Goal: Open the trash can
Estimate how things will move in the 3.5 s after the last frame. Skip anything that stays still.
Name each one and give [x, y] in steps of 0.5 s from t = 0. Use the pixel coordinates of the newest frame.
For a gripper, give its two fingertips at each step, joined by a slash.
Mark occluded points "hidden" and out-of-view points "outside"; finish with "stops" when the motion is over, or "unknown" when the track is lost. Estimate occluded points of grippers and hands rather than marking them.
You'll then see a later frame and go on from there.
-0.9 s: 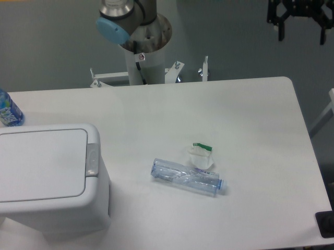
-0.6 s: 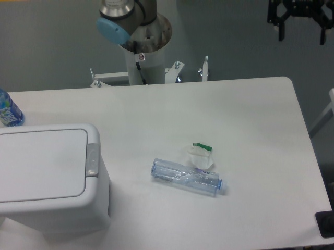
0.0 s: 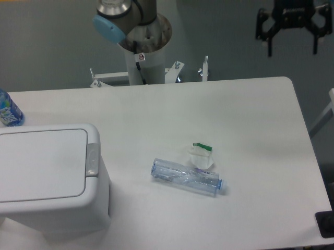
white trash can lid: [43, 165] [43, 165] [43, 165] [43, 165] [43, 165] [34, 159] [14, 147] [3, 140]
gripper: [319, 48]/[277, 52] [241, 98]/[201, 102] [180, 142]/[140, 143] [153, 161]/[112, 160] [146, 163]/[105, 161] [141, 164]/[100, 161] stops

